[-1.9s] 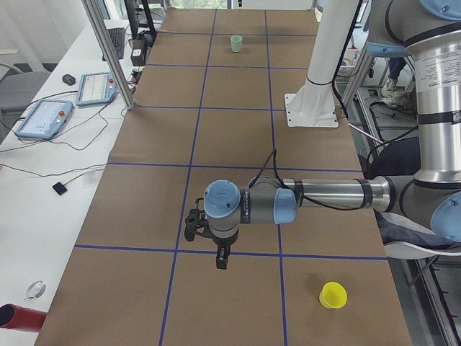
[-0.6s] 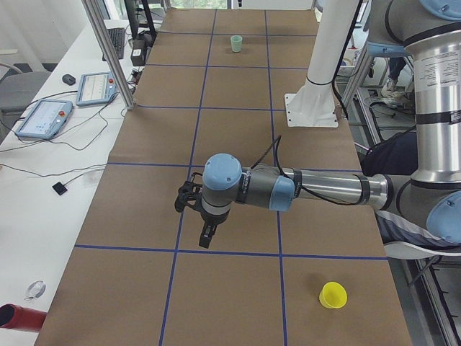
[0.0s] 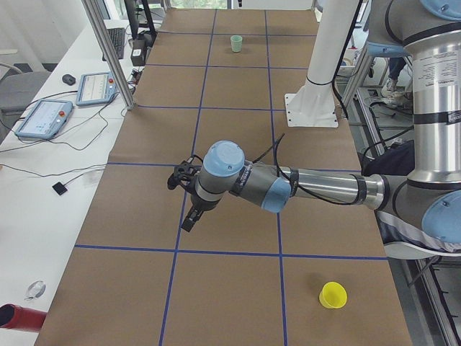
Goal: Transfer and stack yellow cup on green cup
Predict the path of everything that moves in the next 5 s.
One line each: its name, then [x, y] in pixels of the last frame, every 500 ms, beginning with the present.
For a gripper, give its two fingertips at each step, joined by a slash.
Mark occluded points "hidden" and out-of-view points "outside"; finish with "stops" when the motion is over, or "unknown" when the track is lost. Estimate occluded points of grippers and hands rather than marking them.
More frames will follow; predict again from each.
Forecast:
robot's left gripper: [188, 227]/[203, 205] [186, 222]/[196, 197] [179, 221]/[180, 196] [186, 233]/[177, 210] [216, 270]/[195, 250] [260, 295]/[229, 288] [301, 292]/[270, 300] [317, 271]/[294, 287] [307, 266]/[289, 283] [316, 280]/[300, 299] [325, 274]/[311, 295]

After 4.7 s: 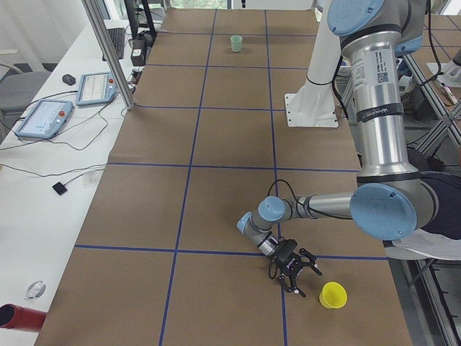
yellow cup: [333, 296] [333, 296] [333, 296] [333, 296] [335, 297] [339, 301] [344, 305] [350, 313] [358, 328] [344, 339] [307, 338]
robot's left gripper: [320, 277]/[305, 297] [328, 276]/[315, 297] [332, 278]/[320, 300] [337, 288]/[326, 311] [339, 289]/[329, 313] [340, 293]/[332, 312] [344, 296]/[336, 314] [362, 308]/[353, 327] [374, 327]/[360, 345] [361, 344]/outside outside

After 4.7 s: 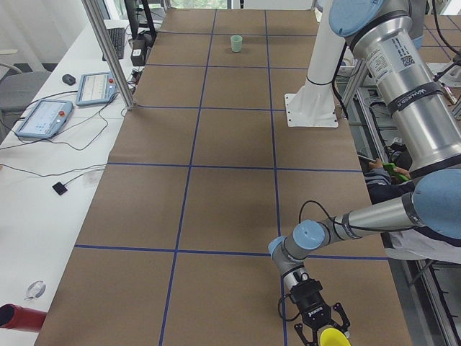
yellow cup: [334, 343] [286, 334] [238, 324] [194, 307] [175, 243] [156, 179] [165, 147] [178, 120] [188, 101] hidden hidden
robot's left gripper: outside outside outside [196, 325]/[183, 307] [154, 254]/[151, 237] [149, 187]/[154, 172] [159, 138]/[169, 127] [170, 112]/[184, 105] [190, 102]/[205, 98] [199, 90]/[215, 88] [198, 91]/[214, 89]
robot's right gripper: [242, 10]/[242, 4] [241, 10]/[240, 3] [240, 9]/[238, 3] [238, 9]/[236, 2] [237, 8]/[235, 2] [236, 8]/[234, 2] [234, 7]/[231, 1] [233, 7]/[230, 1] [230, 6]/[227, 0] [220, 2]/outside [206, 3]/[206, 3]

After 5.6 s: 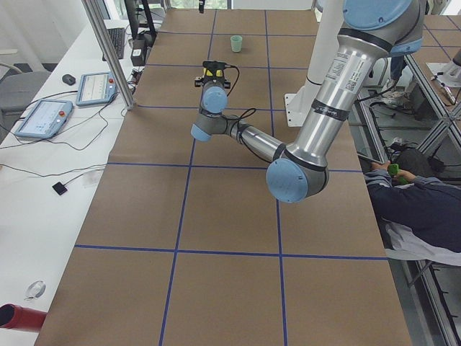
robot's left gripper: [204, 78]/[219, 80] [213, 73]/[227, 74] [213, 75]/[227, 76] [212, 78]/[225, 78] stops
robot's right gripper: [201, 12]/[202, 15] [204, 17]/[204, 20] [207, 34]/[207, 36] [210, 46]/[209, 45] [215, 56]/[213, 52] [218, 67]/[216, 62] [218, 71]/[216, 65] [218, 74]/[216, 68] [220, 77]/[218, 72] stops

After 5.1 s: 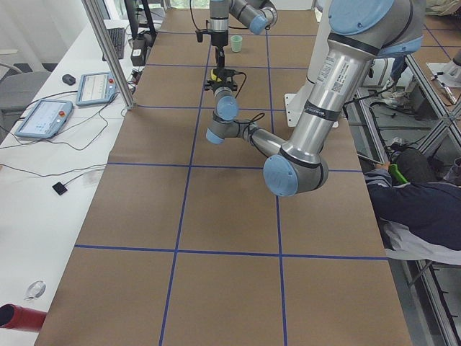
yellow cup: [218, 76] [219, 76] [220, 76] [217, 76] [212, 71] [201, 59] [199, 49] [199, 41] [199, 32] [206, 25] [219, 25]
robot's left gripper: [212, 79]/[225, 80] [212, 80]/[226, 81] [212, 80]/[226, 81] [211, 80]/[228, 82] [210, 81]/[228, 83] [207, 85]/[225, 86] [192, 98]/[210, 97] [183, 118]/[200, 113] [181, 158]/[196, 147] [190, 196]/[201, 178] [207, 221]/[217, 200]
robot's right gripper: [220, 77]/[219, 74] [221, 77]/[220, 74] [221, 76]/[220, 75] [218, 75]/[218, 75] [214, 71]/[214, 71] [202, 54]/[202, 54] [197, 41]/[197, 41] [198, 33]/[198, 33] [200, 27]/[200, 27] [206, 20]/[206, 20] [220, 20]/[220, 19]

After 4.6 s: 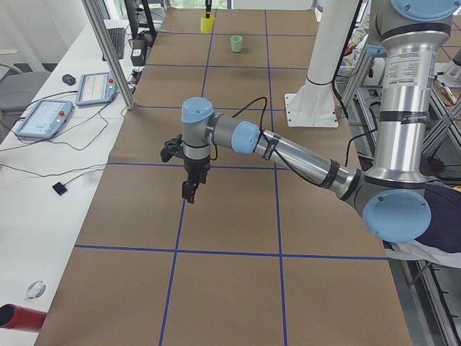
yellow cup: [207, 24] [220, 26] [233, 28] [237, 31] [237, 35] [236, 39] stops
robot's left gripper: [192, 202]/[203, 184] [208, 222]/[218, 200] [210, 223]/[219, 201] [213, 222]/[222, 200] [213, 221]/[222, 199] [213, 222]/[222, 199] [214, 222]/[223, 199] [216, 223]/[224, 201] [217, 225]/[225, 202] [218, 227]/[226, 205] [220, 241]/[226, 216]
robot's right gripper: [208, 19]/[208, 19] [223, 20]/[223, 20] [236, 23]/[235, 23] [236, 26]/[236, 26] [236, 26]/[236, 26] [236, 26]/[236, 26] [236, 26]/[235, 26] [232, 26]/[231, 22] [229, 14]/[228, 7] [236, 5]/outside [239, 6]/outside

